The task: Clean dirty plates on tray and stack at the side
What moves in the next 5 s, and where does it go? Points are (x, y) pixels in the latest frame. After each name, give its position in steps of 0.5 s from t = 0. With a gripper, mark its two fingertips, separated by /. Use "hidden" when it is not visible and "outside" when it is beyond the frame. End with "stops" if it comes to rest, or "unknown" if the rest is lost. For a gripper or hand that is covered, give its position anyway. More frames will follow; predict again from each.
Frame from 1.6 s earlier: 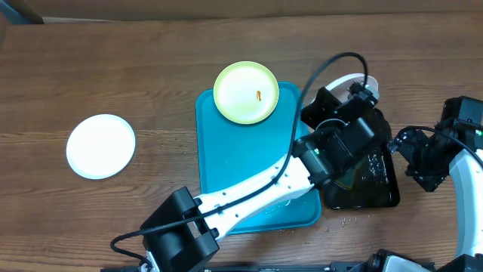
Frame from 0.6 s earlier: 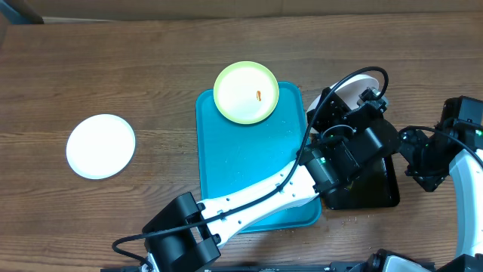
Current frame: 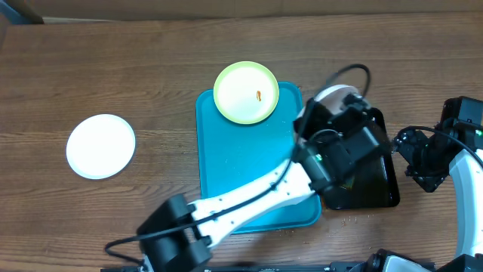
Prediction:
pale pink plate: (328, 115) (218, 130) (108, 145) (79, 168) (61, 184) (58, 188) (62, 187) (72, 184) (86, 155) (101, 144) (101, 144)
robot's left gripper: (310, 99)/(310, 99) (156, 106)/(157, 106) (75, 165)/(75, 165) (65, 174)/(77, 154) (112, 153)/(118, 148) (76, 174)/(89, 161) (83, 178)/(94, 169) (100, 162)/(100, 162) (115, 136)/(115, 136) (125, 135)/(141, 127) (198, 100)/(216, 100)

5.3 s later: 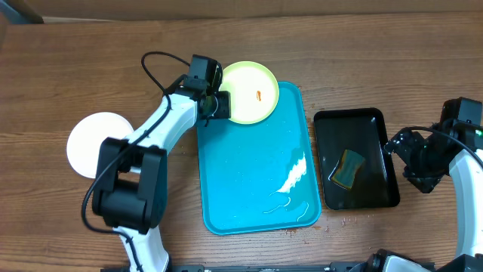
yellow plate: (246, 92) (250, 120) (248, 143) (248, 148) (255, 151) stops
green and yellow sponge: (348, 168) (348, 168) (348, 168) (348, 168) (348, 169) (347, 170) (352, 171) (349, 165) (353, 172) (356, 178) (343, 171)
robot's left gripper: (214, 108)/(229, 107) (222, 121)/(222, 121) (207, 157)/(220, 154) (215, 133)/(220, 134) (223, 152)/(223, 152) stops
robot's right gripper: (382, 153)/(408, 178) (372, 150)/(399, 173) (358, 150)/(387, 168) (355, 159)/(384, 176) (351, 154)/(379, 170) (341, 169)/(356, 175) (355, 172)/(357, 173) (346, 169)/(357, 174) (352, 187)/(353, 187) (353, 168)/(365, 174) (360, 184)/(360, 184)

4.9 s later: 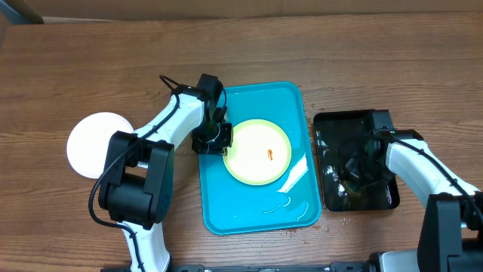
yellow plate: (257, 152) (258, 150) (258, 150) (261, 150) (264, 150) (261, 152) (261, 154) (270, 139) (322, 127) (335, 108) (339, 104)
green and yellow sponge: (353, 175) (304, 152) (267, 146) (268, 157) (297, 153) (319, 144) (339, 163) (344, 165) (344, 164) (343, 164) hidden
robot's left gripper: (225, 155)/(226, 155) (226, 152)/(226, 152) (227, 151)/(227, 151) (228, 152)/(228, 152) (233, 153)/(234, 153) (229, 153)/(229, 153) (229, 153)/(229, 153) (231, 140)/(232, 140) (293, 109)/(293, 109) (311, 92)/(311, 92) (320, 89)/(320, 89)
robot's right gripper: (359, 182)/(359, 182) (335, 143)/(335, 143) (250, 146)/(250, 146) (274, 163)/(274, 163) (298, 161)/(298, 161) (321, 143)/(321, 143) (352, 155)/(352, 155) (365, 130)/(393, 150) (389, 134)/(413, 159) stops

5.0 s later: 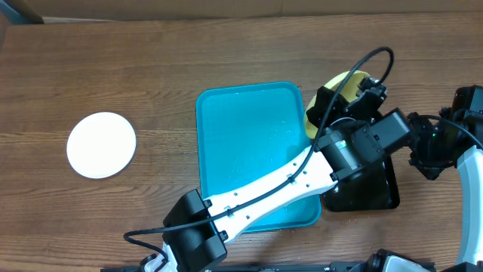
yellow plate: (339, 104) (342, 102) (342, 103) (335, 110) (272, 110) (136, 94) (85, 142) (98, 144) stops
robot's left gripper: (320, 89)/(320, 89) (330, 83)/(330, 83) (332, 87)/(332, 87) (329, 94)/(329, 94) (260, 90)/(260, 90) (89, 108)/(89, 108) (58, 167)/(58, 167) (70, 152)/(78, 139) (104, 129)/(140, 125) (104, 167)/(155, 166) (104, 167)/(155, 166)
robot's right gripper: (388, 136)/(412, 162) (388, 137)/(412, 162) (388, 137)/(412, 163) (387, 138)/(412, 163) (387, 140)/(411, 166) (387, 141)/(411, 166) (387, 140)/(411, 166) (374, 137)/(401, 157) (320, 158)/(353, 151) (323, 184)/(356, 169) (324, 182)/(358, 167)

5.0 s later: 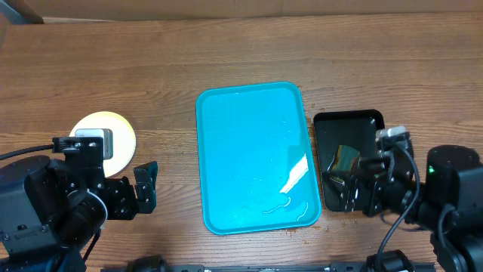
robot's left gripper: (104, 167)/(155, 166) (104, 167)/(155, 166) (104, 167)/(155, 166) (103, 167)/(154, 166) (103, 167)/(154, 166) (112, 168)/(162, 170) (132, 140)/(180, 150) (136, 153)/(180, 159) (146, 153)/(186, 158) (151, 158)/(189, 163) (151, 158)/(189, 163)
robot's right gripper: (325, 179)/(359, 164) (325, 165)/(361, 141) (318, 181)/(352, 158) (317, 177)/(352, 154) stops

